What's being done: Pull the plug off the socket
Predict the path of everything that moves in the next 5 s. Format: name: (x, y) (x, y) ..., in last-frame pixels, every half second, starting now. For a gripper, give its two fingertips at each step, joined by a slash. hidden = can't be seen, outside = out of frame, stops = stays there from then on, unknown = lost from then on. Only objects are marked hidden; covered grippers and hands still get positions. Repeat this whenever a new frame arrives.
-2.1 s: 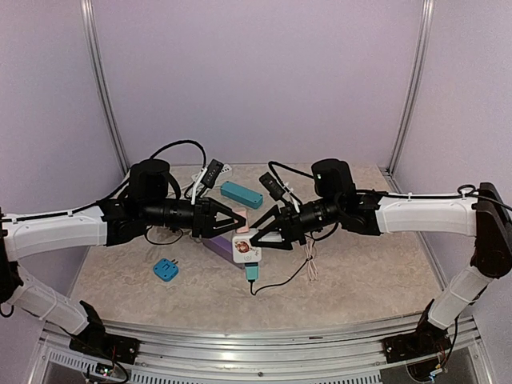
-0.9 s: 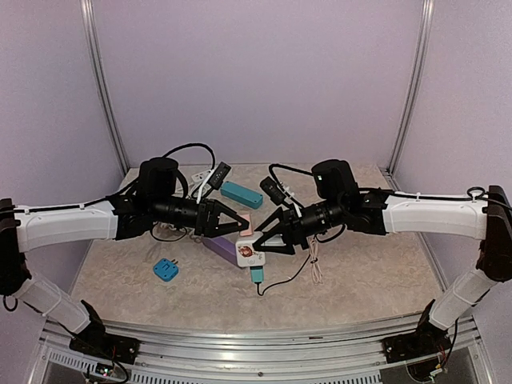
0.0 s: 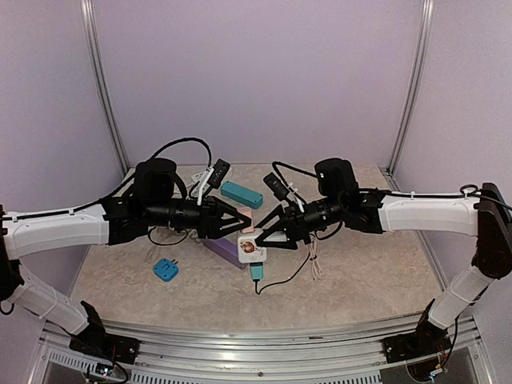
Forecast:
white cube socket: (252, 246) (253, 249) (254, 250) (254, 247) (254, 246) (255, 247) (256, 249) (258, 244) (263, 251) (273, 244) (278, 228)
pink plug: (246, 220) (247, 223) (249, 225) (247, 221) (246, 219) (247, 220) (247, 222) (245, 218) (241, 216) (222, 230) (194, 263)
white charger with pink cable: (275, 236) (276, 239) (278, 241) (277, 238) (278, 237) (278, 238) (278, 239) (282, 235) (285, 241) (293, 236) (296, 222)
teal charger with black cable: (257, 271) (259, 273) (262, 274) (260, 272) (260, 271) (261, 272) (262, 273) (264, 269) (271, 275) (281, 267) (284, 250)
robot's left gripper: (244, 216)/(249, 221) (245, 215)/(249, 218) (246, 220)/(249, 223) (244, 215)/(248, 219) (244, 216)/(249, 221) (244, 217)/(248, 220) (245, 218)/(248, 221) (240, 214)/(244, 219) (229, 209)/(234, 211) (222, 222)/(229, 222) (181, 264)/(190, 261)
robot's right gripper: (258, 240)/(257, 230) (261, 240)/(260, 228) (260, 246)/(261, 234) (259, 240)/(260, 230) (260, 240)/(260, 232) (260, 244)/(260, 232) (261, 244)/(261, 233) (264, 236)/(264, 228) (270, 251)/(272, 241) (274, 238)/(280, 229) (281, 222)/(290, 216)

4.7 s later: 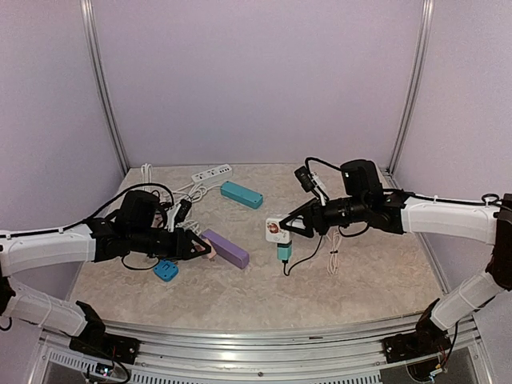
white cube socket: (278, 229) (278, 227) (278, 228) (279, 227) (279, 218) (271, 212) (259, 210) (248, 208) (245, 209) (243, 209) (238, 206)
pink plug: (208, 249) (181, 275) (182, 282) (185, 282) stops
white charger with pink cable: (297, 223) (296, 222) (297, 222) (297, 222) (299, 215) (295, 211) (285, 209) (275, 207) (271, 207) (269, 208) (264, 207)
teal charger with black cable: (284, 251) (284, 249) (285, 249) (285, 249) (282, 241) (270, 238) (258, 237) (247, 236) (244, 236) (243, 236) (237, 233)
robot's left gripper: (201, 250)/(209, 248) (175, 274)/(185, 270) (175, 280)/(186, 276) (171, 284)/(189, 279) (171, 255)/(194, 251) (214, 181)/(224, 189) (240, 205)/(240, 216) (247, 213)/(244, 223) (247, 215)/(247, 222) (247, 215)/(247, 220) (240, 212)/(241, 217)
robot's right gripper: (281, 225)/(288, 218) (281, 222)/(290, 216) (282, 223)/(291, 217) (282, 222)/(292, 217) (285, 216)/(295, 210) (276, 208)/(281, 201) (265, 202)/(267, 193) (253, 204)/(255, 195) (250, 207)/(252, 197) (250, 205)/(252, 197) (251, 205)/(257, 190)

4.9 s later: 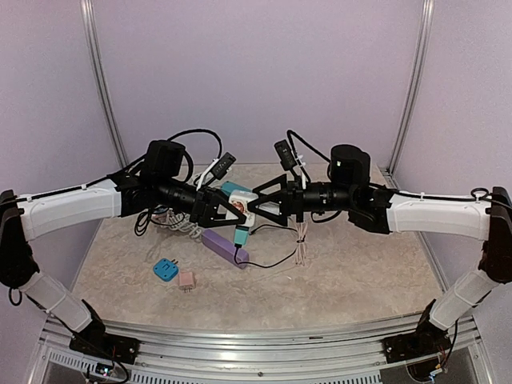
white cube socket: (242, 209) (227, 200) (227, 206) (228, 210) (229, 212) (230, 216) (231, 218) (231, 217) stops
white charger with pink cable: (268, 209) (254, 201) (254, 208) (254, 213) (254, 215) stops
teal charger with black cable: (241, 235) (226, 228) (225, 234) (224, 238) (224, 240) (224, 244) (225, 246) (225, 245) (225, 244) stops
robot's left gripper: (244, 214)/(245, 219) (230, 206)/(229, 213) (229, 212)/(227, 220) (230, 216)/(228, 224) (231, 218)/(229, 225) (233, 223)/(231, 231) (233, 226)/(232, 234) (233, 224)/(231, 230) (234, 223)/(231, 229) (232, 217)/(234, 226) (232, 218)/(233, 227)
robot's right gripper: (249, 207)/(253, 193) (260, 197)/(269, 184) (260, 223)/(262, 210) (253, 227)/(253, 217) (252, 225)/(252, 218) (254, 229)/(254, 223) (255, 232)/(255, 226) (254, 230)/(254, 224) stops

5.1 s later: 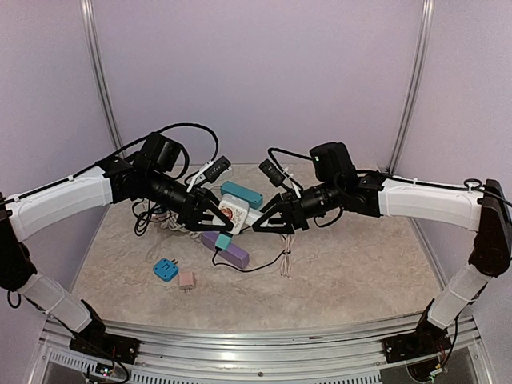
white cube socket: (231, 214) (230, 213) (230, 207) (229, 207) (229, 205) (228, 205) (228, 205) (228, 206) (229, 206) (226, 205) (216, 192)
teal charger with black cable: (223, 241) (223, 241) (222, 234) (220, 235) (220, 233) (219, 232) (219, 232) (219, 233) (219, 232) (217, 231) (210, 218)
robot's left gripper: (232, 219)/(232, 227) (232, 218)/(230, 225) (230, 211)/(230, 219) (230, 212)/(228, 220) (229, 209)/(229, 217) (228, 208)/(229, 217) (228, 210)/(226, 218) (227, 208)/(228, 217) (226, 209)/(230, 218) (226, 210)/(225, 218) (220, 198)/(221, 205)
robot's right gripper: (253, 228)/(254, 222) (255, 228)/(254, 222) (253, 223)/(254, 216) (253, 224)/(253, 217) (252, 222)/(253, 215) (252, 221)/(253, 214) (253, 223)/(252, 216) (253, 222)/(254, 215) (253, 223)/(256, 217) (255, 224)/(255, 218) (258, 220)/(259, 213)

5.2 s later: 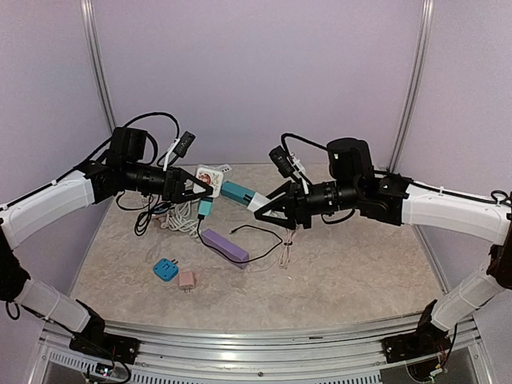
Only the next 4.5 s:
white cube socket: (208, 182) (205, 177) (204, 174) (204, 174) (203, 174) (203, 174) (211, 182) (218, 191) (222, 197) (226, 201)
white charger with pink cable: (260, 204) (228, 252) (210, 270) (210, 274) (207, 274) stops
teal charger with black cable: (205, 206) (203, 201) (202, 198) (201, 198) (200, 198) (200, 198) (207, 207) (214, 218) (218, 225) (221, 229)
robot's left gripper: (207, 187)/(212, 191) (201, 182)/(208, 184) (199, 180)/(207, 182) (199, 180)/(207, 181) (199, 179)/(207, 181) (198, 179)/(207, 181) (205, 183)/(211, 187) (218, 195)/(220, 205) (224, 199)/(224, 213) (228, 203)/(227, 218)
robot's right gripper: (256, 216)/(259, 206) (218, 268)/(224, 256) (206, 280)/(214, 269) (208, 285)/(216, 275) (203, 284)/(213, 271) (205, 282)/(218, 266) (235, 221)/(259, 201) (259, 207)/(270, 186) (245, 211)/(250, 189) (235, 210)/(238, 189)

